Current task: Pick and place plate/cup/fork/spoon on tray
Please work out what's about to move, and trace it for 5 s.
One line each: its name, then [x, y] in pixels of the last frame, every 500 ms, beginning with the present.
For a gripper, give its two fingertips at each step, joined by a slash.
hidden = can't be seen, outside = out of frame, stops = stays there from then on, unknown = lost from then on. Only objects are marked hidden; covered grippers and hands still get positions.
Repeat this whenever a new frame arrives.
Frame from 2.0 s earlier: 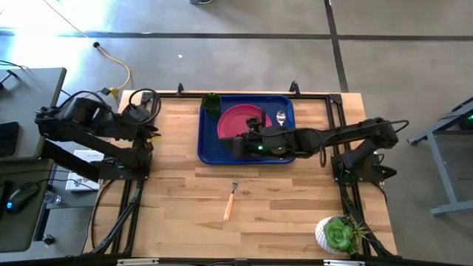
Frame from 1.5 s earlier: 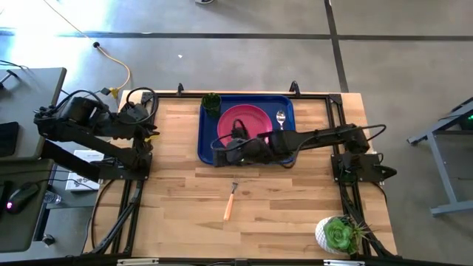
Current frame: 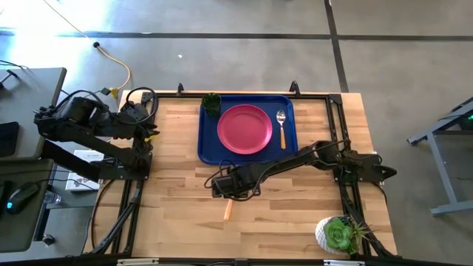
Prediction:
fork with orange handle: [231, 201] [231, 201] [231, 201] [233, 201] [232, 200] hidden hidden hidden [256, 118] [277, 116] [283, 119]
robot's left gripper: [157, 127]/[159, 132] [157, 127]/[159, 132] [157, 127]/[159, 132] [157, 127]/[159, 132] [157, 127]/[159, 132] [158, 127]/[159, 132] [158, 127]/[159, 132] [158, 125]/[160, 129] [158, 124]/[160, 129] [157, 122]/[160, 126] [157, 118]/[160, 122]
robot's right gripper: [229, 195]/[235, 195] [229, 198]/[234, 198] [230, 197]/[236, 198] [233, 198]/[235, 198] [232, 198]/[233, 197] [230, 185]/[231, 185] [241, 154]/[241, 153] [248, 128]/[248, 128] [259, 118]/[259, 118] [276, 114]/[277, 114] [283, 116]/[283, 116]

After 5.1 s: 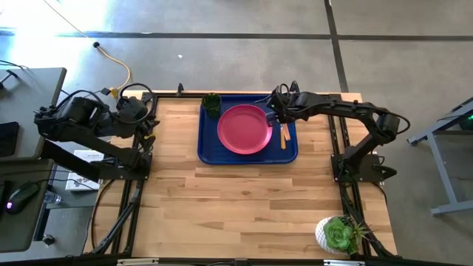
fork with orange handle: [283, 120] [282, 123] [279, 126] stops
robot's right gripper: [281, 118]/[282, 118] [280, 122]/[281, 122] [276, 125]/[277, 125] [274, 127]/[274, 127] [273, 128]/[273, 128] [273, 129]/[274, 129] [274, 129]/[275, 129] [273, 128]/[276, 129] [273, 127]/[277, 127] [277, 128]/[280, 128] [277, 123]/[280, 123]

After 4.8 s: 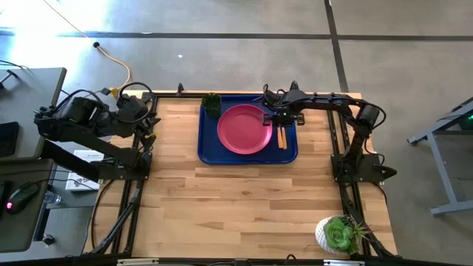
robot's left gripper: [158, 115]/[160, 119] [156, 115]/[159, 119] [170, 128]/[172, 132] [180, 144]/[180, 149] [178, 150]/[177, 155] [183, 155]/[182, 159] stops
robot's right gripper: [277, 127]/[280, 127] [274, 114]/[278, 114] [266, 94]/[268, 93] [251, 98]/[252, 96] [246, 108]/[247, 105] [245, 112]/[247, 110] [248, 111]/[249, 108] [277, 113]/[278, 110] [300, 129]/[300, 126] [295, 141]/[295, 138] [298, 145]/[297, 142]

